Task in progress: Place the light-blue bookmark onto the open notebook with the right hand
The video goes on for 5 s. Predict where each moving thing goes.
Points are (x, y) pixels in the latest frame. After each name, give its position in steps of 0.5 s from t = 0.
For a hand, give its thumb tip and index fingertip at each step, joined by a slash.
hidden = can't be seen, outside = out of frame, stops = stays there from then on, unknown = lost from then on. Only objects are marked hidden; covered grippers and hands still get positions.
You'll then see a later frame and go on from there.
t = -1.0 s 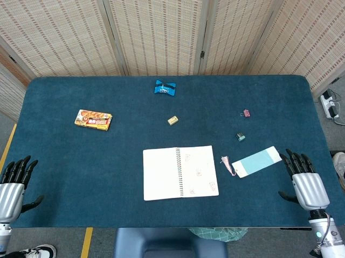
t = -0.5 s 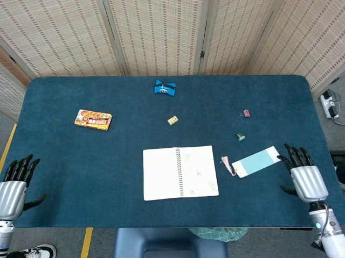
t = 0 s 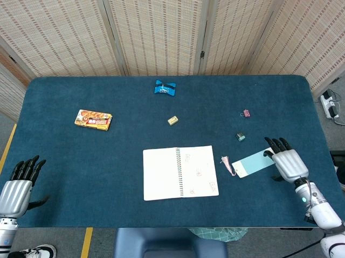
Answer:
light-blue bookmark with pink tassel: (257, 162) (257, 162) (257, 162) (257, 162) (257, 162) (257, 161) (248, 160) (221, 163) (195, 185) (203, 187) (199, 176)
left robot hand: (49, 196)/(45, 160) (46, 196)/(43, 160) (46, 196)/(43, 160) (46, 196)/(42, 160) (46, 196)/(42, 160) (46, 196)/(42, 160) (47, 196)/(43, 160) (46, 196)/(42, 160) (44, 195)/(38, 159) (43, 193)/(37, 158) (42, 192)/(36, 157)
right robot hand: (271, 177)/(264, 155) (264, 174)/(254, 151) (260, 173)/(252, 154) (257, 172)/(250, 155) (257, 171)/(249, 154) (257, 171)/(250, 154) (249, 170)/(240, 152) (225, 172)/(212, 155) (200, 190)/(184, 178) (205, 192)/(190, 186) (202, 182)/(187, 179)

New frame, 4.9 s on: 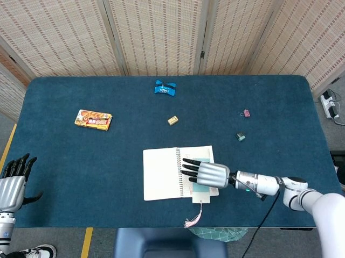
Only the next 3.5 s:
light-blue bookmark with pink tassel: (201, 176) (191, 174) stops
right robot hand: (204, 182)/(189, 180) (194, 179)/(179, 177) (193, 176)/(177, 175) (193, 175)/(178, 174) (195, 175)/(179, 174) (195, 175)/(177, 173) (197, 168)/(174, 157) (228, 163)/(218, 134)

